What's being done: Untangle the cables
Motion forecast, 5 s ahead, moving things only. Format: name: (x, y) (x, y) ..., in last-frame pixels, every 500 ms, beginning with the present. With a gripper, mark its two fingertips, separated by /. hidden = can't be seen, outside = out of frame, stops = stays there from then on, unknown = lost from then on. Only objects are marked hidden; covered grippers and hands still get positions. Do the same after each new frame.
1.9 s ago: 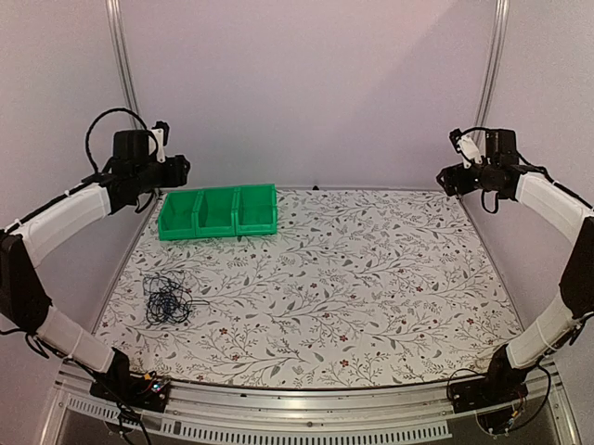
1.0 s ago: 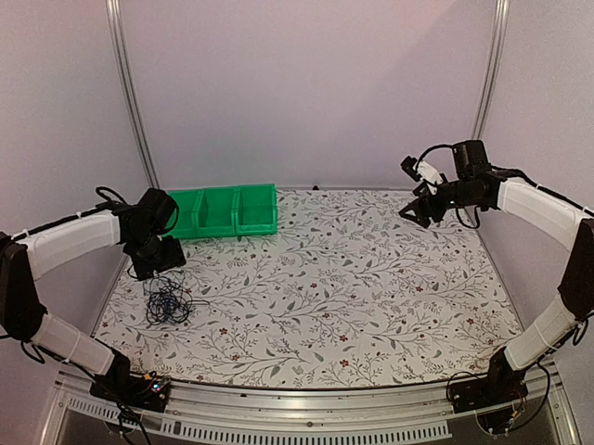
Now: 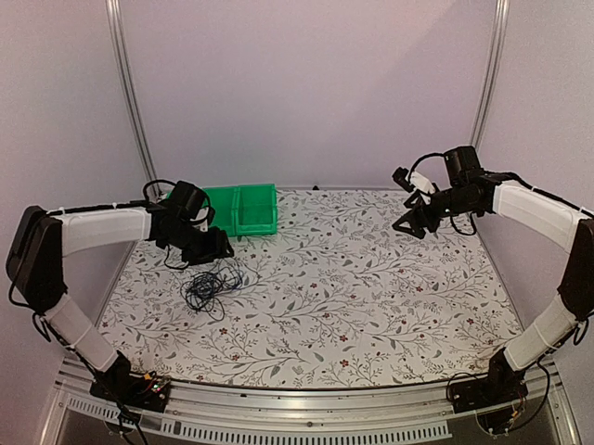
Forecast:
blue cable: (223, 276) (223, 276) (223, 276) (224, 277) (233, 273) (239, 271) (245, 270) (245, 267) (245, 266) (279, 206) (317, 152)
robot's left gripper: (213, 259)/(232, 254) (229, 238)/(244, 235) (242, 261)/(256, 260) (250, 267)/(254, 267) (271, 248)/(271, 248) (277, 237)/(277, 237) (276, 235)/(278, 235) (250, 253)/(263, 259) (264, 255)/(269, 258) (256, 274)/(257, 275) (253, 279)/(253, 279)
robot's right gripper: (395, 226)/(406, 205) (380, 224)/(387, 207) (371, 226)/(378, 210) (364, 230)/(370, 214) (321, 232)/(325, 218) (288, 250)/(291, 241) (283, 239)/(283, 238) (278, 226)/(278, 226) (278, 223)/(278, 223) (321, 107)/(321, 107) (353, 26)/(353, 26)

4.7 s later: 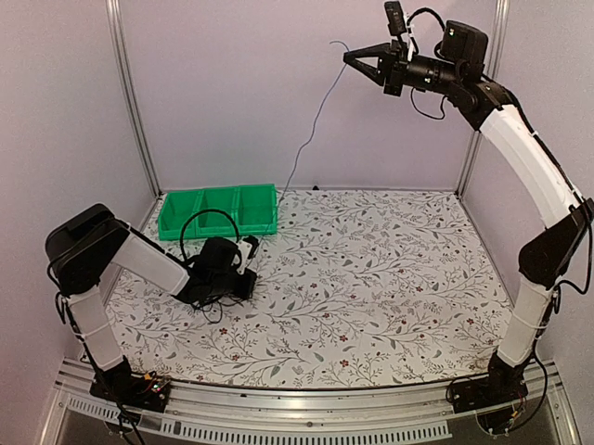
blue cable: (293, 172) (338, 135) (344, 140) (310, 201) (307, 231) (299, 227) (300, 220) (296, 209) (286, 195) (244, 195) (207, 193)
robot's left gripper: (254, 277)/(254, 277) (251, 281)/(251, 281) (255, 267)/(264, 271) (260, 228)/(276, 233) (283, 221)/(295, 228) (306, 223)/(315, 229) (303, 217)/(312, 222) (307, 211)/(309, 213) (265, 192)/(265, 192) (236, 181)/(236, 181) (214, 175)/(214, 175)
robot's right gripper: (344, 59)/(344, 59) outside (358, 72)/(358, 72) (346, 138)/(346, 138) (327, 171)/(327, 171) (323, 161)/(323, 160) (323, 149)/(323, 149) (321, 150)/(321, 150) (357, 168)/(357, 168) (345, 194)/(353, 191) (342, 191)/(350, 187)

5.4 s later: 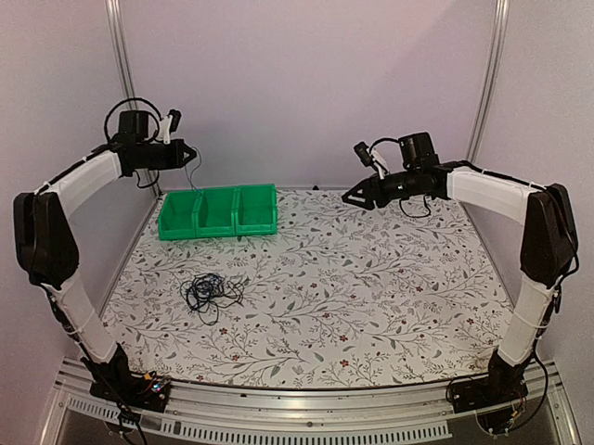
blue cable: (194, 182) (175, 184) (176, 193) (184, 193) (188, 195) (182, 206) (180, 212) stops
robot's left gripper: (194, 155)/(194, 155) (167, 152)/(167, 152) (173, 167)/(173, 167) (188, 166)/(188, 166) (192, 163)/(192, 163) (181, 184)/(181, 184) (181, 206)/(181, 206) (190, 213)/(191, 213) (173, 209)/(186, 205) (171, 187)/(184, 185) (201, 252)/(214, 251)
robot's right gripper: (343, 199)/(352, 194) (345, 205)/(355, 199) (345, 216)/(355, 208) (346, 219)/(356, 210) (344, 224)/(354, 215) (343, 227)/(352, 217) (341, 230)/(350, 218) (339, 232)/(348, 219) (338, 232)/(348, 219) (331, 214)/(338, 203) (296, 233)/(299, 226)

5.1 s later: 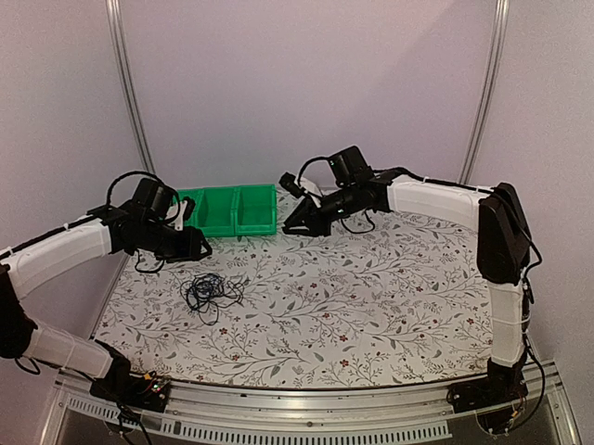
blue cable: (210, 288) (210, 288) (211, 290) (211, 290) (214, 276) (215, 278) (228, 245) (239, 183) (262, 133) (287, 135) (279, 206)
tangled black cables: (211, 296) (211, 296) (212, 298) (213, 298) (213, 296) (213, 297) (215, 302) (217, 306) stops
robot's left gripper: (195, 254)/(211, 252) (198, 279)/(213, 275) (204, 282)/(217, 279) (202, 276)/(216, 275) (187, 231)/(202, 232) (223, 245)/(234, 250) (232, 282)/(239, 284) (234, 284)/(241, 286) (230, 285)/(238, 287) (225, 273)/(235, 276) (209, 215)/(225, 217)
robot's right gripper: (286, 231)/(288, 225) (261, 266)/(265, 258) (240, 285)/(245, 274) (239, 278)/(239, 278) (227, 216)/(227, 216) (230, 220)/(230, 220) (234, 145)/(234, 145) (268, 37)/(269, 36) (292, 1)/(293, 0) outside (288, 146)/(288, 145)

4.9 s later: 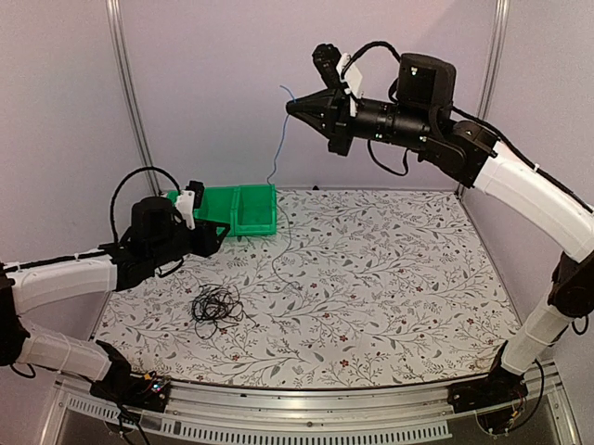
blue cable: (280, 200) (277, 221) (274, 225) (274, 219) (263, 210) (223, 195) (181, 191) (173, 206) (179, 195) (182, 190) (184, 189)
robot's left gripper: (214, 225)/(229, 227) (227, 227)/(243, 235) (263, 247)/(277, 256) (272, 237)/(279, 241) (260, 225)/(260, 225) (203, 170)/(203, 170) (173, 157)/(173, 157) (175, 180)/(175, 180) (171, 165)/(171, 165) (173, 164)/(173, 164) (176, 160)/(177, 160)
robot's right gripper: (289, 107)/(290, 106) (293, 160)/(293, 160) (289, 155)/(289, 155) (291, 150)/(291, 149) (303, 147)/(304, 147) (321, 215)/(321, 214) (308, 235)/(313, 223) (312, 241)/(318, 229) (316, 241)/(321, 227) stops

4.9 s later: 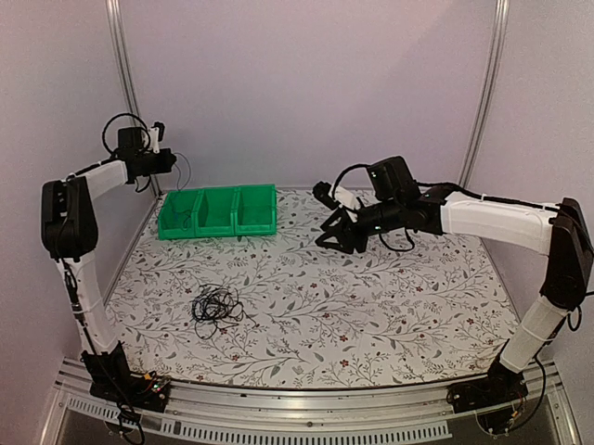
blue cable: (183, 189) (187, 189) (183, 203) (181, 210) (181, 211) hidden (181, 211) stops
robot's left gripper: (174, 159)/(174, 159) (181, 161)/(182, 160) (175, 185)/(176, 184) (178, 198)/(178, 198) (167, 191)/(175, 189) (195, 212)/(210, 212) (187, 256)/(204, 252) (185, 240)/(202, 235) (198, 256)/(215, 254) (225, 272)/(241, 281) (248, 278)/(256, 283)
robot's right gripper: (318, 243)/(323, 229) (319, 249)/(324, 235) (319, 257)/(324, 242) (321, 263)/(325, 248) (322, 263)/(326, 247) (302, 246)/(305, 227) (272, 299)/(274, 282) (252, 323)/(255, 309) (253, 317)/(253, 317) (246, 270)/(246, 270) (252, 254)/(252, 254)

